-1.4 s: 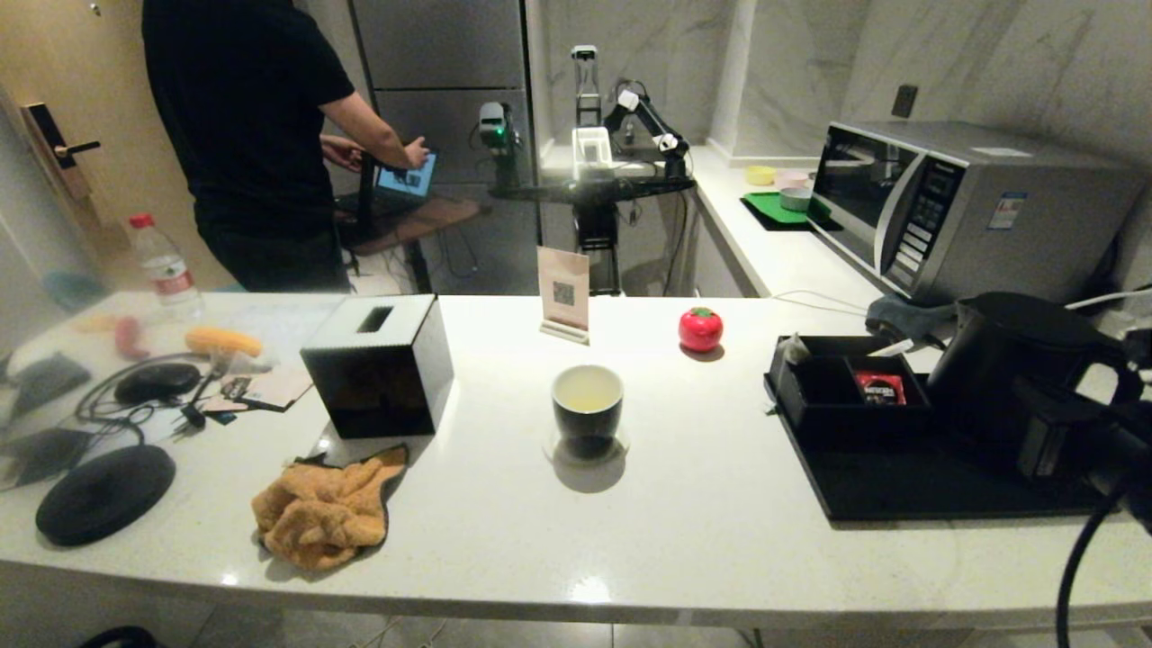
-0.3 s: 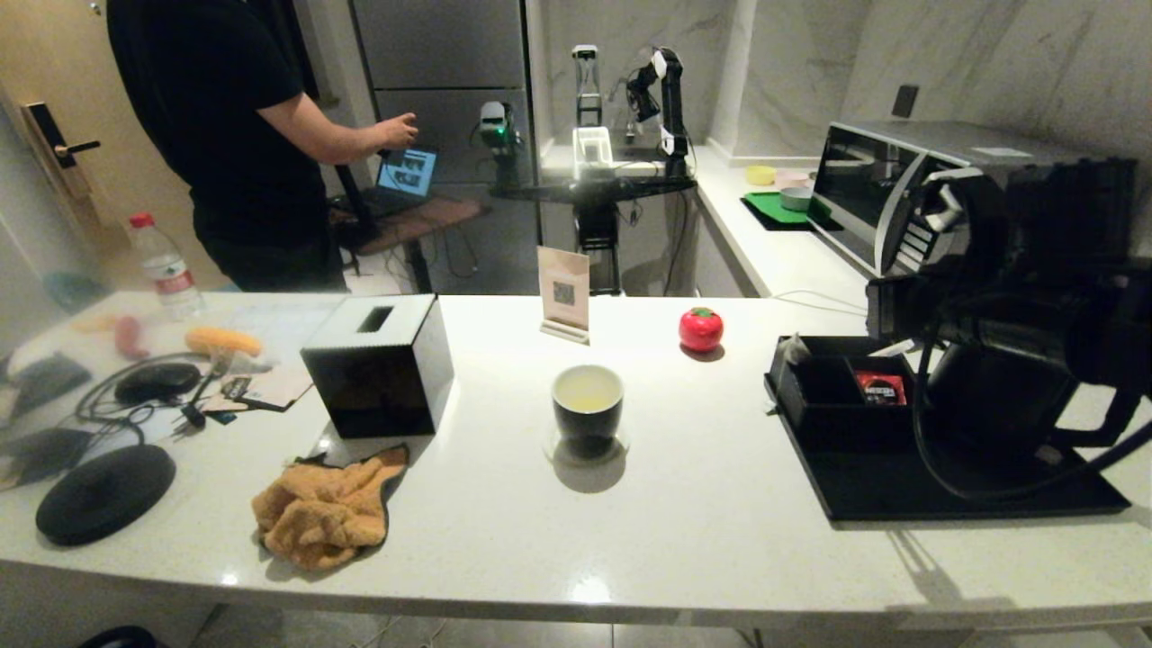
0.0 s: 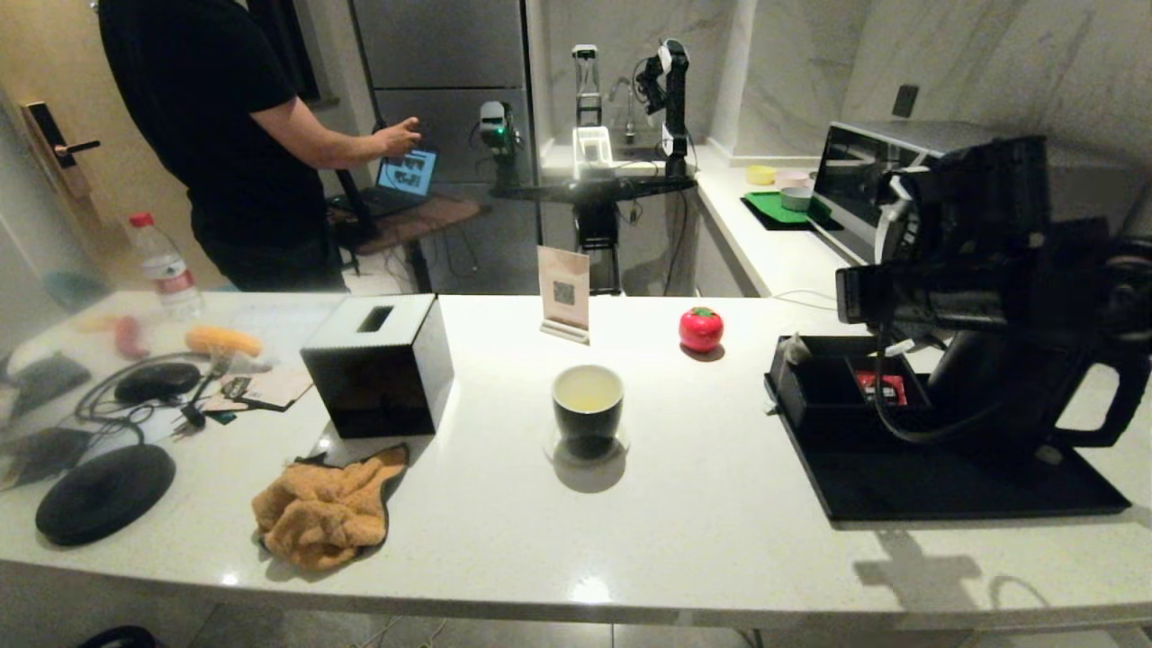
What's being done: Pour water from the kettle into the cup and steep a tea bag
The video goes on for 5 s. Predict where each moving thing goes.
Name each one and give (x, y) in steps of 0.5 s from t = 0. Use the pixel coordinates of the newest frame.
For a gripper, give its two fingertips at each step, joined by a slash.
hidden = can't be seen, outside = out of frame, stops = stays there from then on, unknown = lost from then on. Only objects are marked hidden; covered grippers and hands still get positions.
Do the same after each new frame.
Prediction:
robot's right gripper: (827, 276)/(829, 275) (803, 297)/(805, 296) (785, 304)/(809, 300) (769, 320)/(825, 313) (760, 328)/(827, 324) (756, 330)/(828, 328) (752, 334)/(825, 332) (749, 336)/(822, 334) (746, 338)/(819, 335) stops

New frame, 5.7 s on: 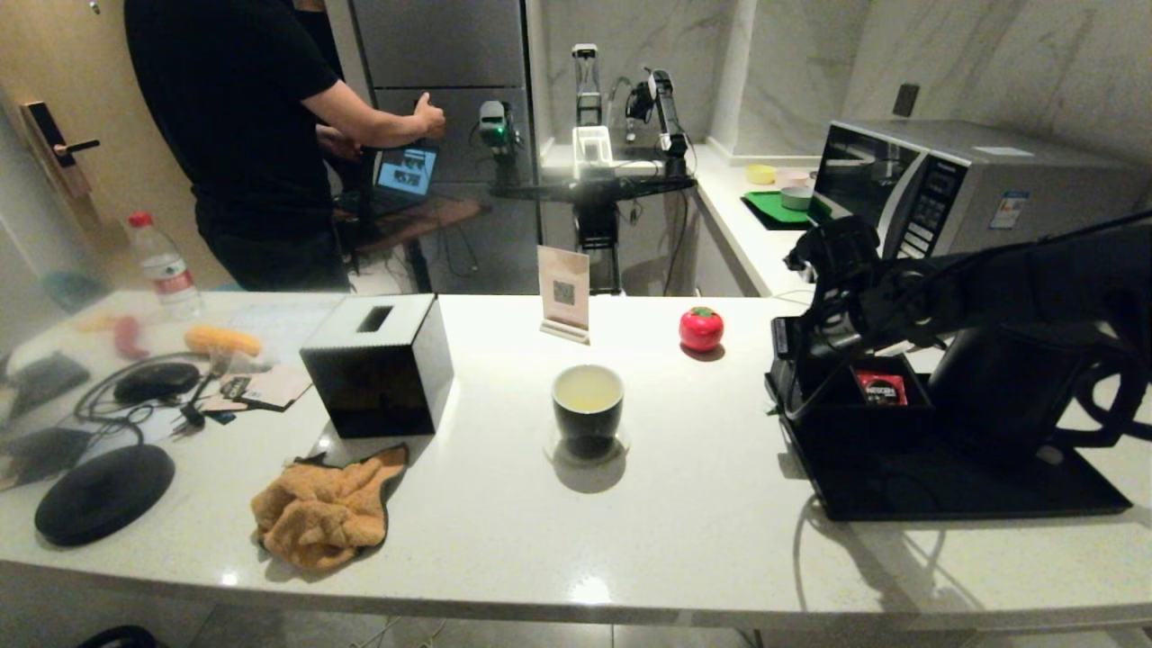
tea bag: hidden hidden hidden hidden (796, 306) (782, 285) (760, 263) (710, 245) (653, 230) (618, 222) (603, 225)
robot's right gripper: (763, 336)/(793, 334) (779, 335)/(781, 335) (784, 329)/(785, 329) (791, 316)/(793, 315) (793, 304)/(795, 304) (789, 281)/(790, 281) (756, 252)/(758, 252) (708, 224)/(710, 224) (642, 207)/(644, 207) (618, 205)/(620, 204) (593, 213)/(596, 213)

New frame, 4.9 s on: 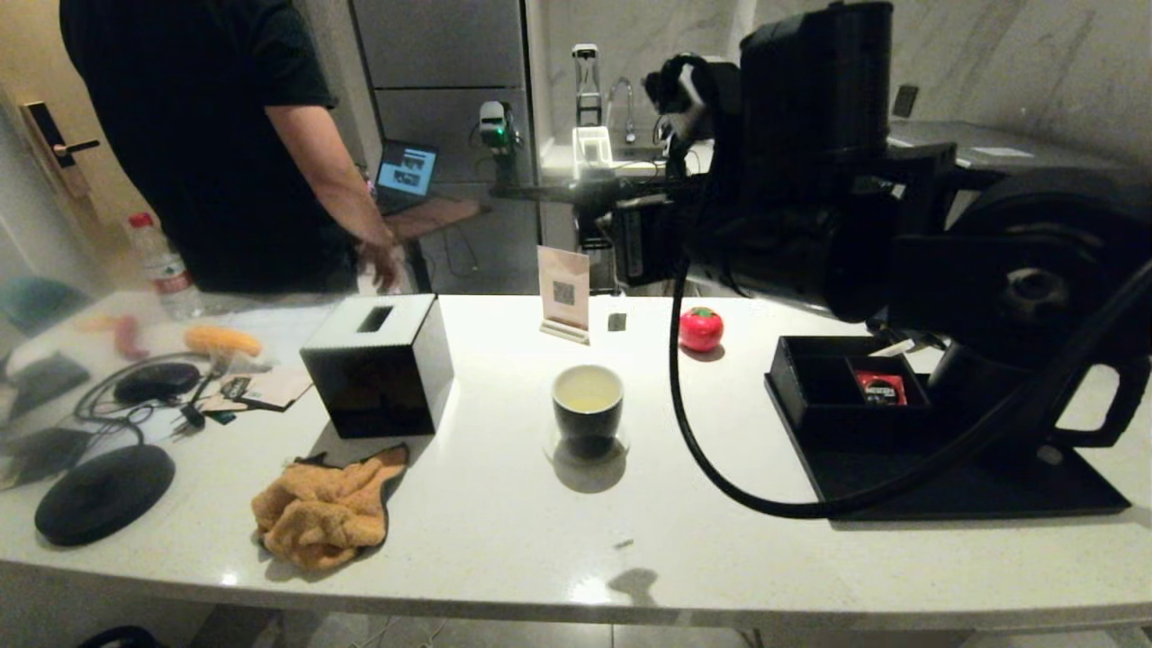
tea bag: (608, 221) (587, 235) (572, 234) (567, 223) (567, 215) (567, 210) (567, 205) (567, 201) (568, 192) (563, 186) (558, 191)
robot's left gripper: outside outside outside (85, 496)/(88, 498) (310, 344)/(312, 346) (459, 309)/(473, 319) (494, 272)/(547, 300) (510, 283)/(576, 315) (540, 295)/(612, 332) (550, 291)/(624, 330) (550, 291)/(626, 330)
robot's right gripper: (604, 209)/(606, 208) (575, 223)/(577, 223) (567, 222)/(569, 222) (562, 210)/(564, 210) (560, 193)/(563, 193) (559, 195)/(562, 194) (561, 192)/(563, 192) (561, 192)/(564, 191) (563, 180)/(566, 180) (550, 176)/(553, 175) (542, 185)/(544, 184)

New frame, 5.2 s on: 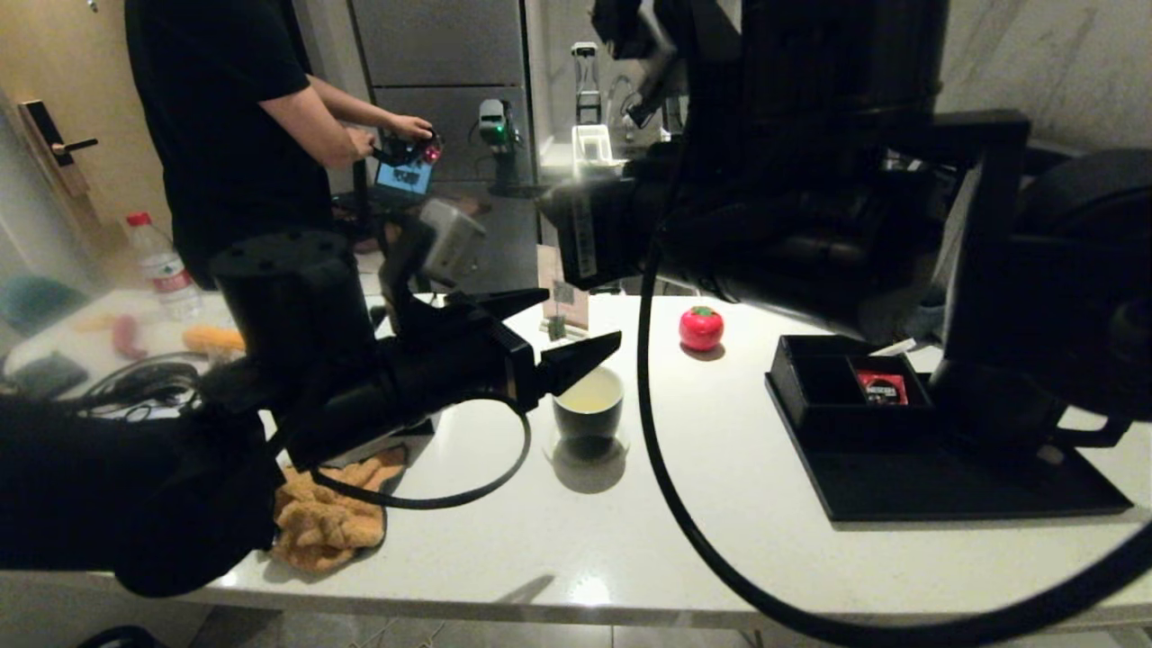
tea bag: (556, 193) (565, 194) (564, 196) (560, 206) (560, 211) (566, 231) (589, 282) (605, 292) (611, 307) (590, 357) (536, 420)
robot's left gripper: (550, 293)/(625, 332) (552, 290)/(626, 327) (555, 294)/(629, 332) (570, 300)/(611, 320) (589, 310)/(590, 311) (587, 313)/(589, 314) stops
robot's right gripper: (544, 185)/(547, 185) (554, 189)/(557, 188) (550, 191)/(553, 190) (546, 202)/(549, 202) (544, 205)/(547, 204) (547, 221)/(550, 220) (580, 280)/(583, 279) (601, 294)/(604, 293) (597, 295)/(600, 294) (572, 306)/(617, 289) (550, 283)/(643, 256)

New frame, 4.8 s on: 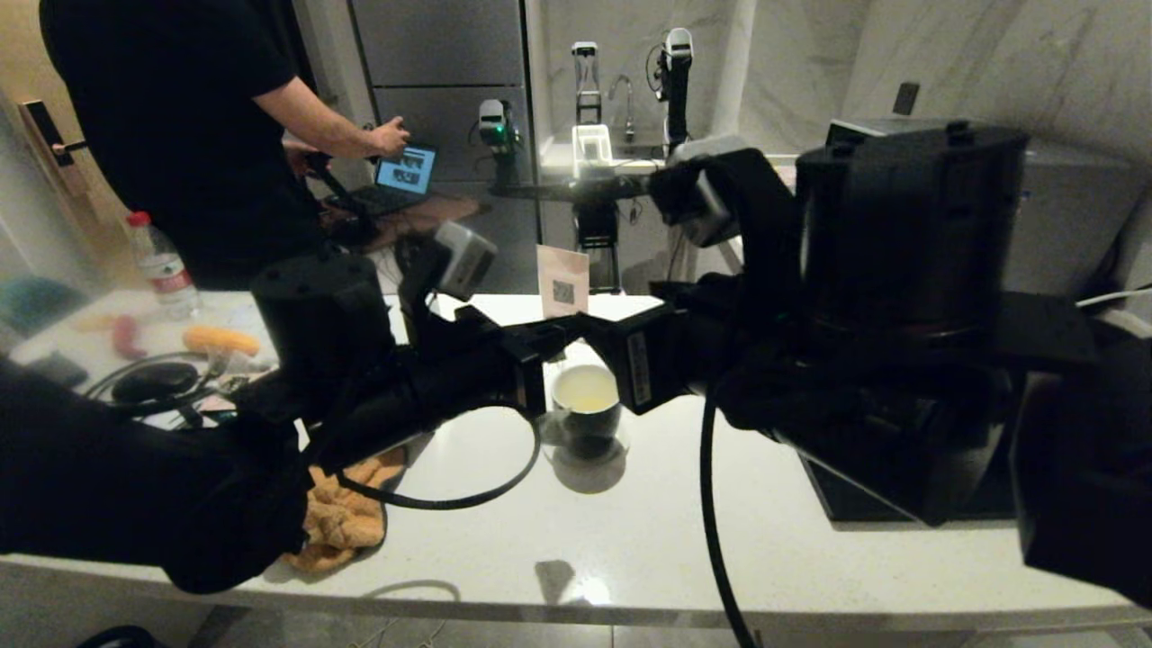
tea bag: (553, 427) (512, 410) (547, 415) (594, 428) (536, 427) (533, 411) (592, 418) (585, 414) (578, 411) (571, 403) (564, 376)
robot's left gripper: (586, 321)/(588, 322) (583, 317)/(584, 318) (573, 313)/(575, 314) (574, 315)/(576, 316) (574, 316)/(575, 316) (572, 311)/(574, 312) (570, 311)/(572, 312) (567, 306)/(568, 307) (568, 309)/(570, 309) (568, 308)/(569, 308) (566, 266)/(568, 267)
robot's right gripper: (555, 302)/(632, 275) (564, 239)/(673, 221) (648, 180)/(762, 168) (720, 197)/(833, 188) (806, 215)/(856, 212) (957, 254)/(960, 254) outside outside outside outside outside

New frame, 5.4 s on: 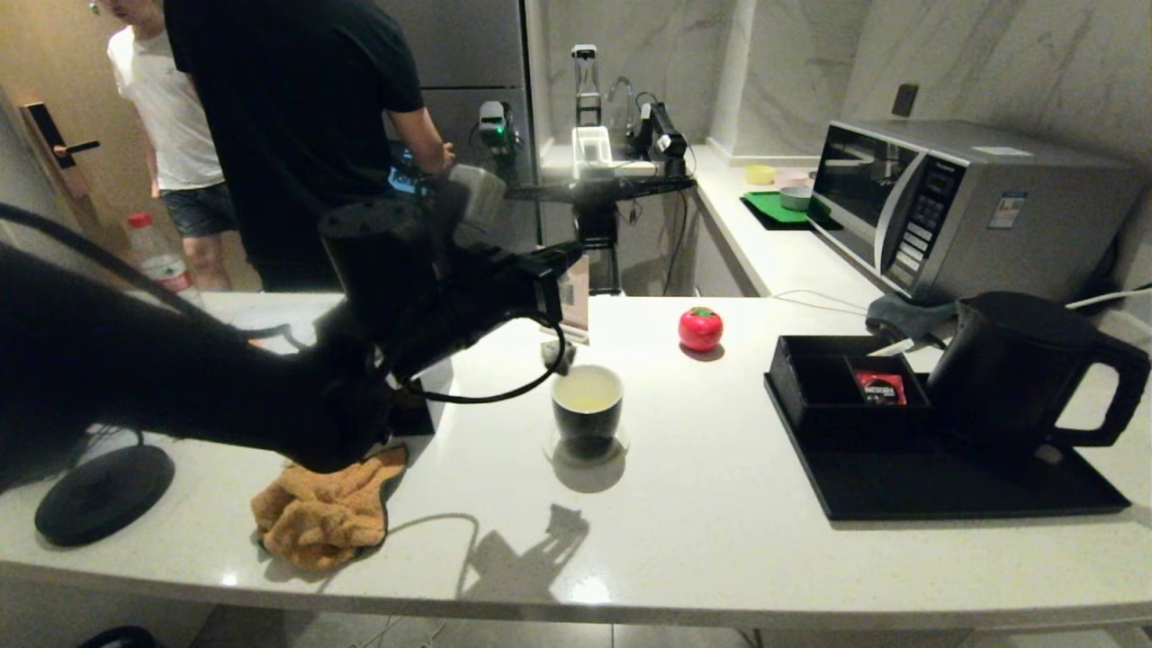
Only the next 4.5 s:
tea bag: (558, 355) (569, 376) (580, 398) (581, 405) (578, 400) (580, 375) (581, 377) (581, 407) (582, 398) (586, 350)
robot's left gripper: (579, 246)/(581, 246) (591, 288)/(593, 288) (592, 323)/(594, 323) (596, 334)/(597, 335) (595, 325)/(597, 326) (589, 257)/(591, 257) (585, 286)/(586, 286) (584, 349)/(585, 350) (588, 329)/(589, 329) (591, 232)/(592, 232)

